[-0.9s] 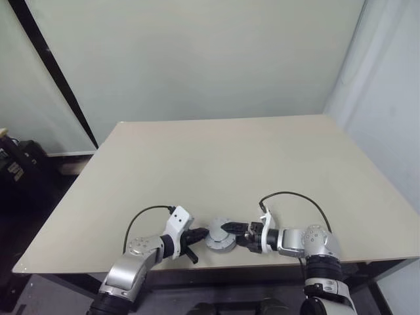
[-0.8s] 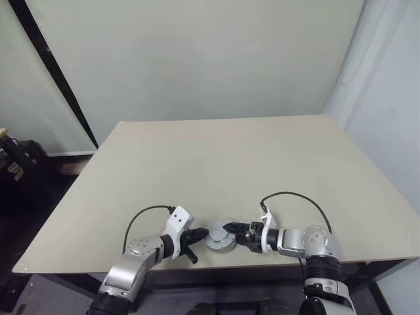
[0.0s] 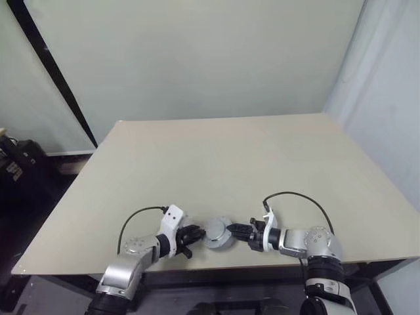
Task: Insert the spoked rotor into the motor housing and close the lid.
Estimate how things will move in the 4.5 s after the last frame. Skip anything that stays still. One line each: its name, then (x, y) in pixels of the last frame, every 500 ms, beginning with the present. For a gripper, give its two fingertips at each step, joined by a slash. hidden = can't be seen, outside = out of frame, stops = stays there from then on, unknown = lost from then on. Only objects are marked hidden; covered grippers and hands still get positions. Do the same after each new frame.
gray round motor housing with lid: (219, 233) (217, 224) (210, 212) (210, 214) (209, 216) (209, 217) (209, 217) (195, 203) (171, 200) (157, 202)
left gripper: (205, 231)/(197, 244) (194, 213)/(189, 222) (193, 200)/(193, 214) (198, 204)/(196, 217) (202, 208)/(200, 221) (207, 213)/(203, 223) (205, 211)/(202, 222) (190, 199)/(190, 209) (172, 194)/(168, 205) (165, 194)/(157, 205)
right gripper: (226, 227)/(228, 234) (226, 219)/(228, 226) (222, 209)/(224, 215) (221, 210)/(223, 217) (220, 212)/(222, 218) (219, 213)/(221, 219) (217, 212)/(221, 224) (225, 203)/(233, 205) (222, 214)/(235, 201) (218, 224)/(229, 202)

